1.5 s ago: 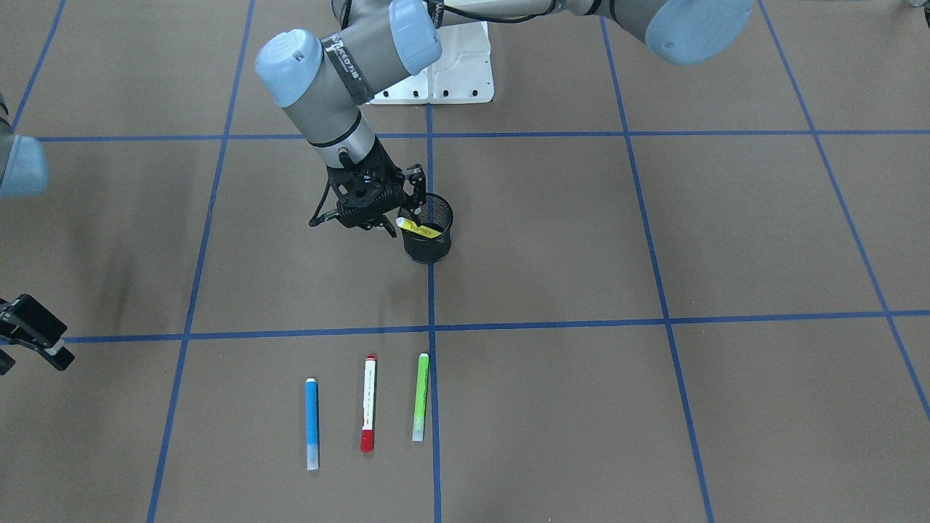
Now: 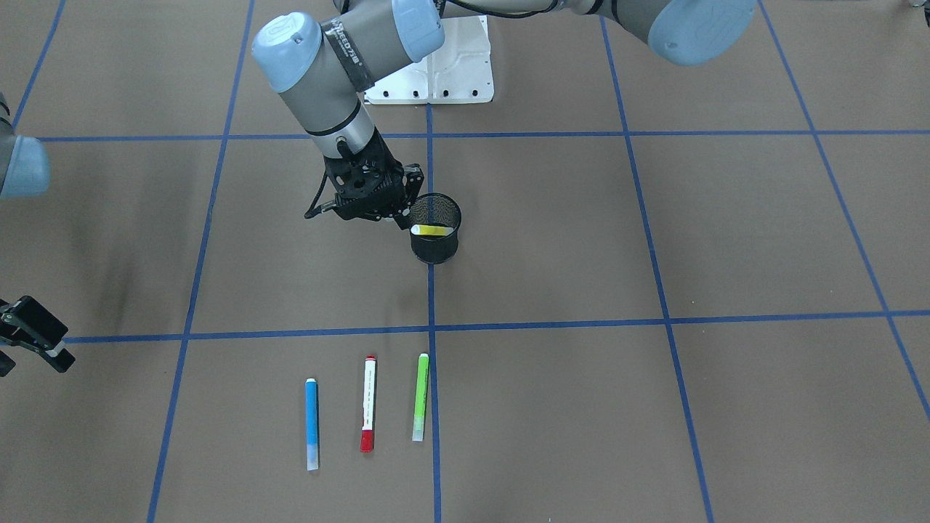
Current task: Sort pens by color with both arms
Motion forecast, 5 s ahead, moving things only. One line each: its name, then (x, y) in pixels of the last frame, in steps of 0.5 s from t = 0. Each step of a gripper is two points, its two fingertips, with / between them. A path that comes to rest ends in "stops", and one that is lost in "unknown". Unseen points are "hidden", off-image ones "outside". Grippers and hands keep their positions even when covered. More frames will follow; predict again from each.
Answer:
yellow marker pen: (432, 230) (431, 230) (431, 230) (430, 230) (431, 228) (431, 227) (432, 227) (432, 227) (432, 227) (433, 218) (435, 208)
robot's left gripper: (406, 225)/(405, 225) (428, 221)/(403, 233) (443, 221)/(415, 238) (433, 218)/(408, 237) (429, 228)/(411, 244) (420, 236)/(420, 236) (426, 228)/(413, 239) (433, 222)/(410, 241) (428, 220)/(409, 236) (424, 218)/(408, 231) (420, 207)/(411, 214)

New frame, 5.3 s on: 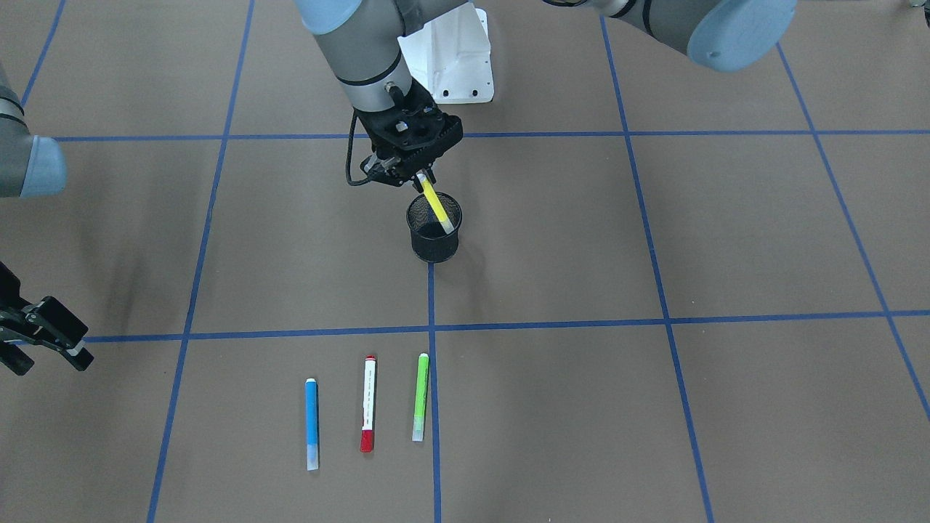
yellow marker pen: (436, 202) (471, 206) (475, 276) (476, 354) (480, 416) (498, 410) (516, 403) (530, 398) stops
robot's left gripper: (431, 183)/(421, 189) (475, 175)/(464, 179) (495, 267)/(483, 269) (494, 365)/(483, 367) (484, 384)/(466, 389) (534, 333)/(479, 337) (653, 281)/(590, 280) (833, 259)/(763, 253) outside/(871, 235) outside/(900, 223) outside/(887, 214)
robot's right gripper: (86, 367)/(30, 371) (87, 367)/(31, 372) (91, 366)/(35, 372) (99, 369)/(42, 374) (104, 368)/(47, 374) (107, 369)/(50, 375) (107, 370)/(48, 377) (40, 380)/outside outside outside outside

